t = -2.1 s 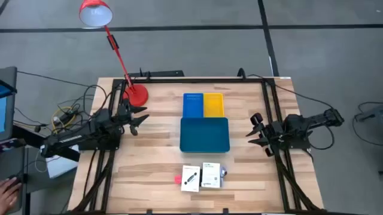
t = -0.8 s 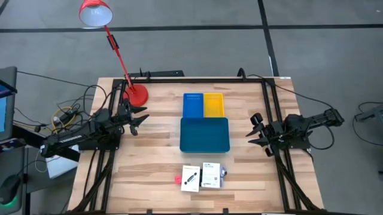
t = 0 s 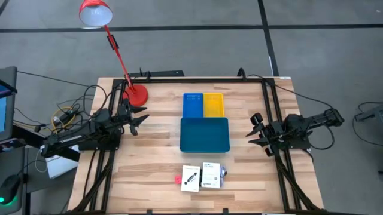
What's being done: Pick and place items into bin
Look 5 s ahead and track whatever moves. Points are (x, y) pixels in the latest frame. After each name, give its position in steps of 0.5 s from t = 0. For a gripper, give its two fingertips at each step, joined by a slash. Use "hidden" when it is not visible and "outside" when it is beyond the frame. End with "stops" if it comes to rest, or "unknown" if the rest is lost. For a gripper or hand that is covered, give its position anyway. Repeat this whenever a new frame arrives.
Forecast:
robot's left gripper: (148, 109)/(150, 115) (148, 109)/(150, 115) (148, 109)/(150, 115) (148, 109)/(150, 115) (146, 108)/(147, 114) (119, 120)/(114, 129) (152, 130)/(148, 138) (163, 135)/(161, 139) (164, 148)/(164, 151) (172, 160)/(173, 164) (173, 162)/(174, 165)

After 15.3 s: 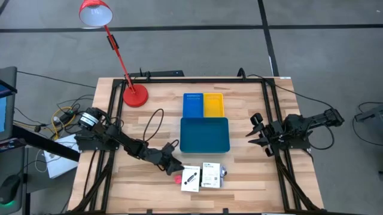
robot's left gripper: (183, 162)/(185, 167) (184, 162)/(186, 167) (185, 162)/(187, 167) (185, 162)/(187, 167) (186, 163)/(189, 168) (188, 168)/(191, 172) (188, 168)/(190, 173) (188, 169)/(190, 172) stops

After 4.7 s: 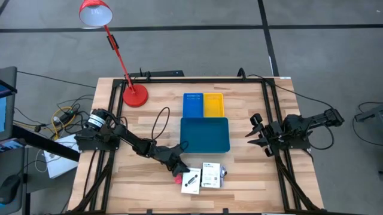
white box with microphone picture: (191, 181) (191, 182) (191, 182) (192, 182) (192, 181) (191, 179) (191, 176) (193, 158) (189, 129) (187, 110) (189, 103)
robot's left gripper: (189, 170)/(189, 172) (189, 171)/(190, 172) (190, 171)/(191, 171) (191, 171)/(191, 172) (190, 172)/(190, 172) (190, 171)/(190, 171) (189, 165)/(189, 166) (189, 147)/(189, 149) (183, 120)/(183, 122) (180, 101)/(180, 103) (186, 96)/(186, 97)

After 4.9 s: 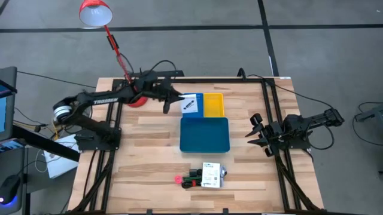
robot's left gripper: (185, 96)/(185, 98) (189, 93)/(189, 94) (190, 96)/(190, 97) (191, 96)/(191, 98) (192, 99)/(192, 100) (192, 98)/(192, 100) (193, 100)/(193, 103) (193, 101)/(193, 103) (195, 103)/(195, 105) (197, 123)/(196, 125) (191, 122)/(190, 125)

